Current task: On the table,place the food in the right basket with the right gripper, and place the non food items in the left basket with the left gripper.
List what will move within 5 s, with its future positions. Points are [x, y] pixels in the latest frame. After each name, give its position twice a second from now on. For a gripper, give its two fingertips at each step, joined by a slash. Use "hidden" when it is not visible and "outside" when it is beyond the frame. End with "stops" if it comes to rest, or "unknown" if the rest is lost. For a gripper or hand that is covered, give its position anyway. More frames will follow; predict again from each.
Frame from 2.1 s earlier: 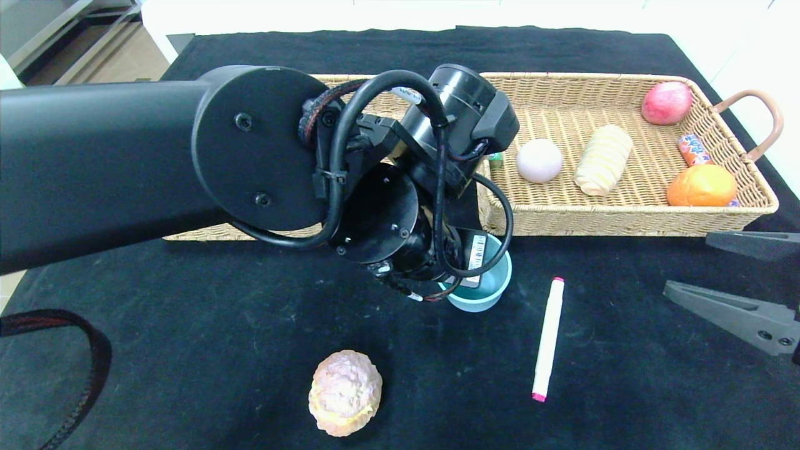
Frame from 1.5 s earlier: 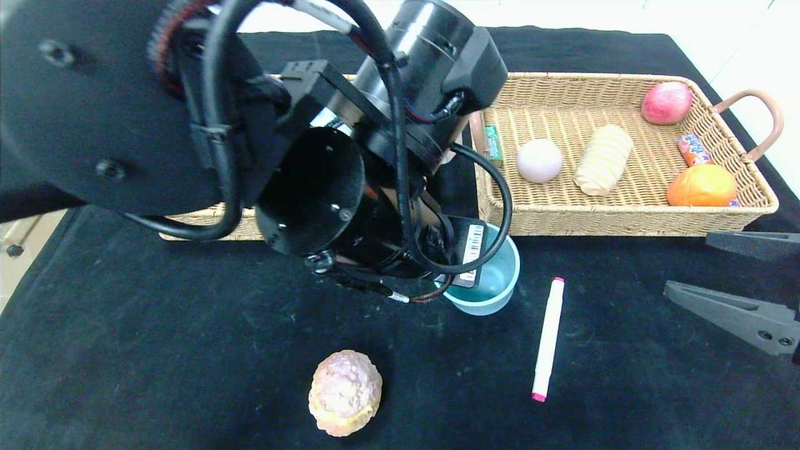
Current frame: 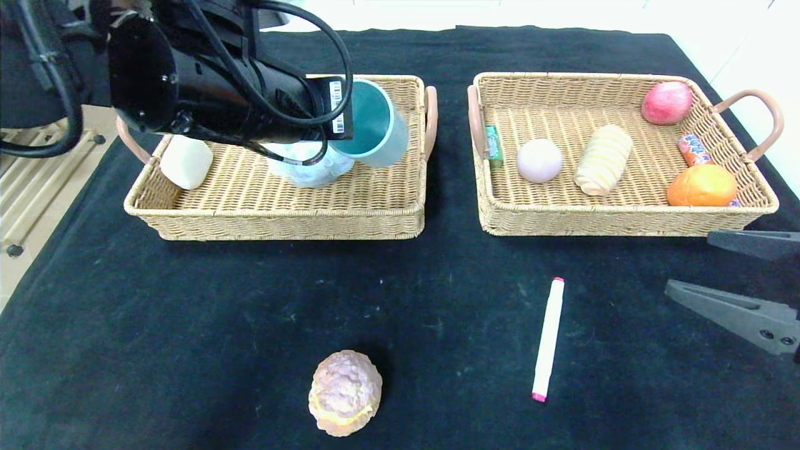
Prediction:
light blue cup: [369, 124] [369, 132] [368, 161] [369, 157] stops
robot's left gripper: [336, 122]/[342, 122] [339, 126]/[345, 126] [333, 134]/[361, 134] [317, 130]/[369, 132] [319, 156]/[385, 165] [349, 214]/[425, 243] [301, 303]/[383, 335] [302, 358]/[380, 399] [306, 377]/[381, 420] [322, 388]/[368, 415] [328, 392]/[363, 412]
robot's right gripper: [675, 285]/[714, 238] [676, 285]/[715, 237] [676, 284]/[716, 237] [676, 284]/[716, 237] [680, 281]/[720, 234] [692, 269]/[735, 225] [688, 270]/[731, 227] [683, 274]/[725, 231] stops

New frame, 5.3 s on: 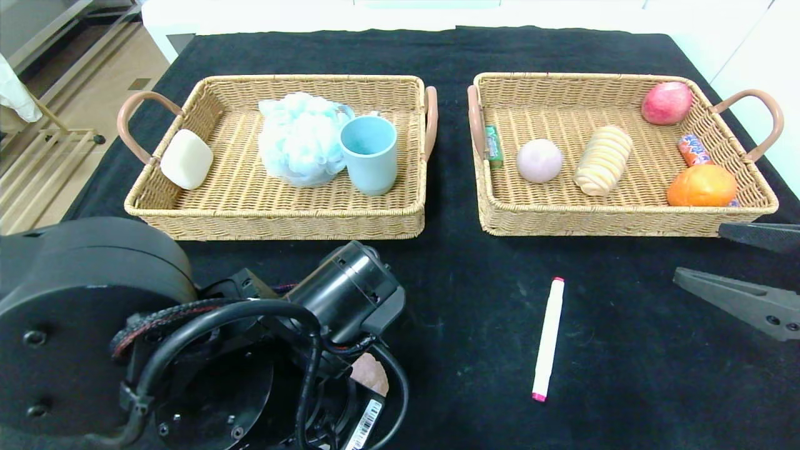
cream puff pastry: [352, 391] [362, 358] [456, 301] [495, 307] [498, 313] stops
robot's left gripper: [330, 392]/[365, 412] [335, 365]/[372, 386] [421, 297]/[460, 316] [469, 303]/[506, 323] [475, 307]/[510, 326] [463, 302]/[518, 332] [455, 298]/[525, 337] [403, 303]/[485, 374] [315, 348]/outside [283, 345]/outside [268, 333]/[320, 440]
robot's right gripper: [683, 273]/[726, 230] [688, 269]/[732, 227] [722, 242]/[769, 204] [749, 223]/[798, 189] [749, 224]/[799, 190] [746, 226]/[795, 192] [749, 224]/[799, 189] [777, 242]/outside [745, 267]/[791, 236] [702, 285]/[763, 255] [582, 269]/[665, 262]

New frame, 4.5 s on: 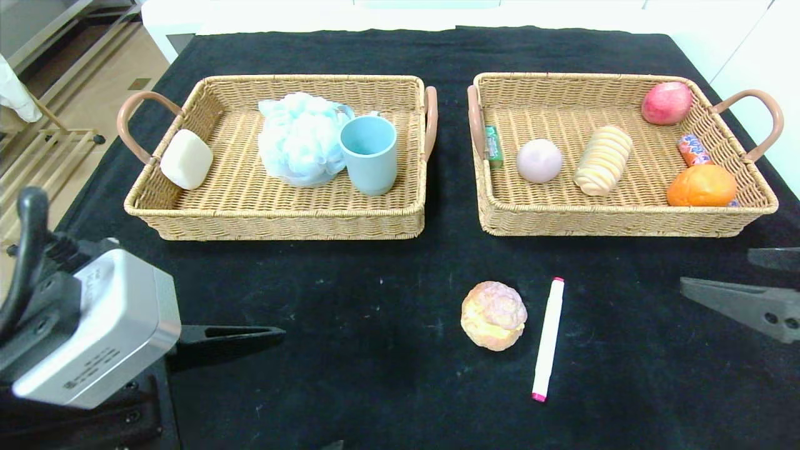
cream puff pastry: [494, 315] [494, 315] [494, 315] [494, 315] [494, 315] [494, 315] [486, 314] [484, 315] [486, 313] [489, 299] [508, 260]
robot's left gripper: [281, 343]/outside [267, 332]/[320, 440] [247, 320]/[299, 434] [219, 303]/[273, 412] [204, 297]/[261, 399] [188, 288]/[248, 380] [186, 288]/[246, 380] [186, 290]/[246, 381] [187, 290]/[247, 382] [188, 291]/[247, 384] [195, 296]/[253, 388]
robot's right gripper: [695, 284]/[759, 255] [574, 267]/[658, 262] [480, 307]/[566, 299] [456, 317]/[540, 308] [448, 324]/[530, 313] [447, 321]/[527, 313] [462, 321]/[511, 315] [472, 323]/[500, 320] [472, 325]/[500, 321] [483, 312]/[504, 309] [525, 272]/[533, 271]

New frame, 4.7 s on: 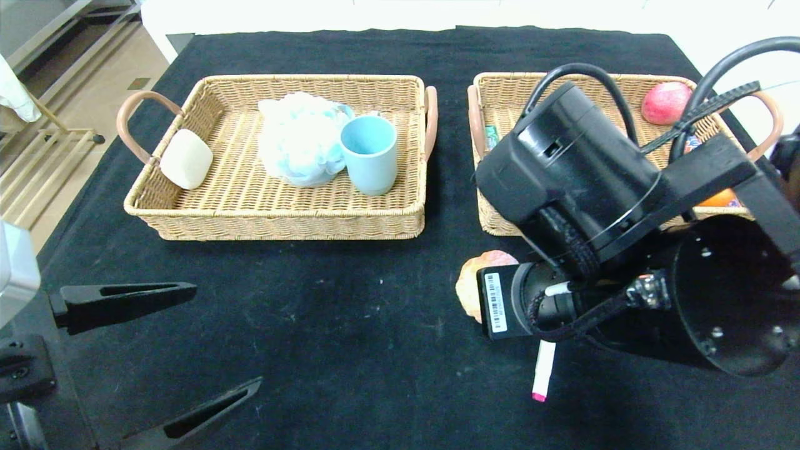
cream puff pastry: [491, 289] [522, 234] [553, 180] [582, 129] [575, 149] [566, 184] [568, 190] [568, 190] [568, 190] hidden hidden
robot's left gripper: [191, 293]/[249, 386] [197, 297]/[255, 389] [202, 300]/[259, 391] [208, 301]/[264, 393] stops
robot's right gripper: [501, 299]/[508, 299] [549, 232]/[557, 232] [601, 151]/[608, 152] [597, 132]/[604, 133] [581, 139]/[609, 142] [566, 139]/[622, 145] [572, 178]/[646, 186] [548, 238]/[628, 255] [528, 285]/[607, 304] [516, 300]/[591, 318] [513, 307]/[587, 325]

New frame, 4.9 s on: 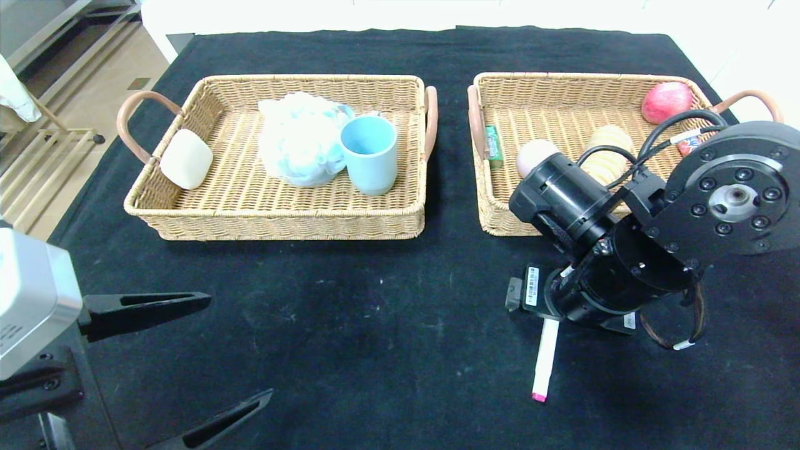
white marker with pink ends: [549, 339] [546, 339] [543, 340] [542, 340] [546, 336] [548, 327] [495, 241] [447, 168] [416, 128] [407, 133] [402, 144]
robot's left gripper: [205, 303]/[261, 398] [202, 302]/[258, 398] [199, 302]/[255, 399] [199, 302]/[255, 400] [200, 303]/[256, 402] [202, 305]/[257, 403] [194, 297]/[251, 396] [189, 293]/[247, 394] [187, 291]/[245, 392] [172, 283]/[231, 388] [171, 285]/[230, 393]
robot's right gripper: [513, 307]/[587, 324] [522, 313]/[572, 325] [540, 320]/[551, 322] [539, 321]/[550, 323] [539, 315]/[551, 318] [540, 299]/[552, 300] [485, 215]/[497, 215] [438, 148]/[450, 149] [406, 108]/[418, 109] [390, 104]/[403, 103] [384, 124]/[401, 122]

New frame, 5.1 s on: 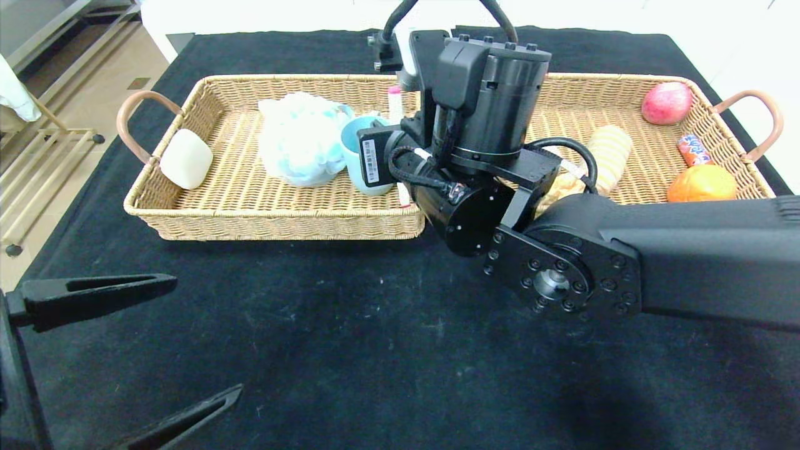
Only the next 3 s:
white marker with pink ends: [400, 148] [403, 155] [406, 163] stops
robot's left gripper: [172, 286]/[230, 393] [170, 285]/[229, 393] [171, 280]/[232, 382] [155, 269]/[224, 339] [75, 282]/[156, 342] outside outside
robot's right gripper: [376, 126]/[407, 122] [361, 141]/[421, 130] [386, 182]/[460, 158] [538, 218]/[606, 184] [771, 302]/outside outside outside

